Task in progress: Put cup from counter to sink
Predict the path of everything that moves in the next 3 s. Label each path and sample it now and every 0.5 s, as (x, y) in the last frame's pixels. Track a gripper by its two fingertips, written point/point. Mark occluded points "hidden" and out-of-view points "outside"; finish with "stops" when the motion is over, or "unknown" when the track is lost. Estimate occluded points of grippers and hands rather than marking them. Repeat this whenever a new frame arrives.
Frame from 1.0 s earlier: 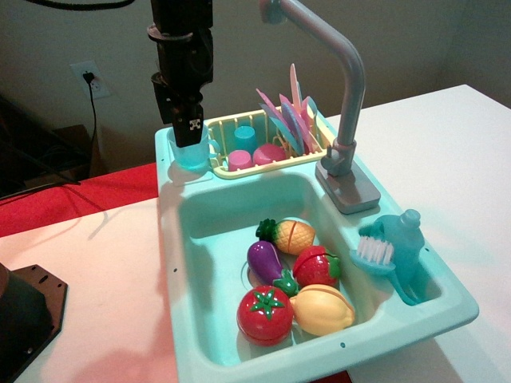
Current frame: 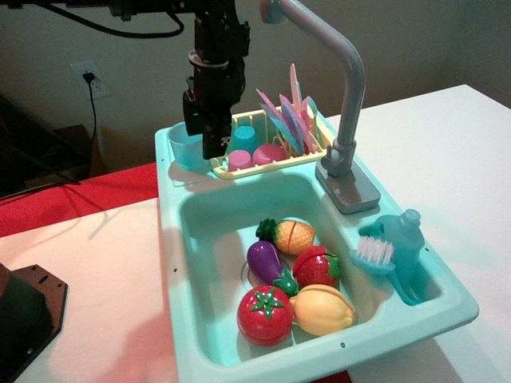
translucent blue cup: (191, 148) (193, 148) (196, 147) (205, 156) (222, 178) (226, 189) (229, 200)
black robot gripper: (216, 158)/(200, 135) (214, 166)/(205, 148) (210, 168)/(208, 160) (217, 177)/(216, 170) (236, 203)/(233, 196) (238, 213)/(236, 206) (240, 223)/(238, 216)

